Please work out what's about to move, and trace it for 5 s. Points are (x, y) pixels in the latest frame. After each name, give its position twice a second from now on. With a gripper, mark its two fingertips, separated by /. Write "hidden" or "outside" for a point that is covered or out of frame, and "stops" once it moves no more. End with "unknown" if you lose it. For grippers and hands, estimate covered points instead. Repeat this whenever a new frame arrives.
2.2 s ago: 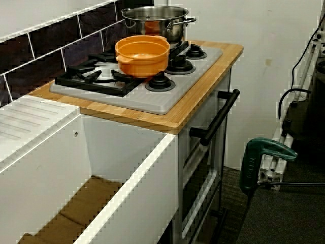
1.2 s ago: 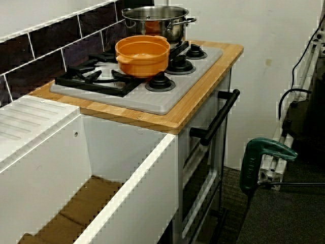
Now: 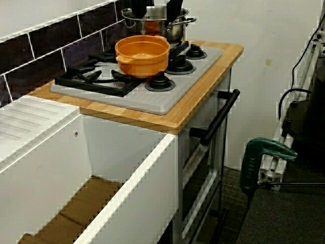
orange pot: (143, 56) (143, 56) (143, 56) (143, 56) (143, 56) (144, 55) (145, 55) (146, 54) (139, 49) (130, 43) (121, 39)
black robot gripper: (140, 18)/(171, 21) (141, 23)/(171, 27) (142, 27)/(172, 33) (142, 32)/(172, 38) (143, 37)/(172, 43) (145, 44)/(174, 51) (148, 51)/(175, 59) (151, 58)/(176, 67) (150, 51)/(169, 59) (148, 41)/(160, 46) (143, 35)/(151, 39)

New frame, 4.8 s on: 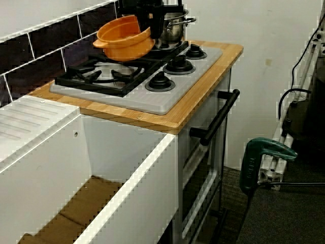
orange pot: (125, 39) (115, 39) (105, 40) (98, 41) (102, 48) (105, 51) (106, 53) stops
black robot gripper: (147, 35)/(155, 39) (137, 35)/(145, 38) (126, 35)/(135, 38) (119, 36)/(128, 39) (122, 42)/(132, 46) (127, 44)/(141, 47) (132, 43)/(154, 44) (137, 42)/(167, 42) (128, 42)/(158, 42) (115, 42)/(143, 44) (102, 42)/(129, 46)

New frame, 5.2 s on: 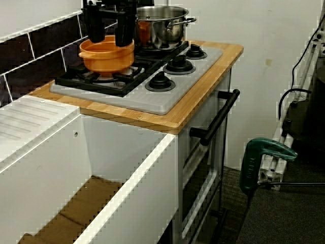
orange pot: (107, 54) (107, 54) (107, 54) (107, 54) (107, 54) (107, 54) (109, 54) (110, 53) (116, 34) (121, 13) (124, 9)
black robot gripper: (97, 42)/(123, 46) (104, 45)/(114, 47) (105, 45)/(117, 47) (105, 44)/(123, 46) (105, 43)/(129, 46) (109, 53)/(133, 57) (115, 53)/(133, 57) (121, 51)/(132, 54) (128, 30)/(137, 34) (134, 10)/(143, 13) outside

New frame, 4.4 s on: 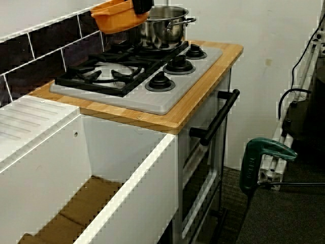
orange pot: (120, 14) (124, 10) (127, 5) (130, 1) (126, 3) (120, 6) (116, 8) hidden hidden hidden hidden
black robot gripper: (134, 10)/(143, 13) outside outside outside outside outside (134, 2)/(142, 6) outside outside outside outside

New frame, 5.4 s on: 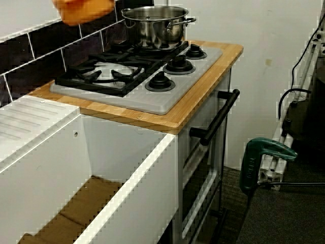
orange pot: (83, 6) (97, 20) (94, 25) (94, 30) (97, 35) (99, 41) (102, 46) (104, 51) stops
black robot gripper: outside (118, 14)/(125, 18) (114, 20)/(121, 24) (114, 26)/(120, 30) (116, 31)/(122, 35) (117, 35)/(125, 39) (115, 38)/(128, 39) (113, 41)/(132, 40) (110, 43)/(133, 39) (106, 44)/(133, 39) (101, 45)/(131, 38)

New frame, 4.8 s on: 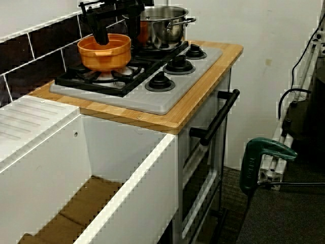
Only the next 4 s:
black robot gripper: (103, 44)/(133, 38) (98, 47)/(127, 38) (93, 49)/(121, 38) (89, 49)/(117, 36) (94, 37)/(119, 25) (91, 41)/(113, 29) (87, 44)/(108, 34) (85, 48)/(105, 37) (82, 51)/(102, 41)

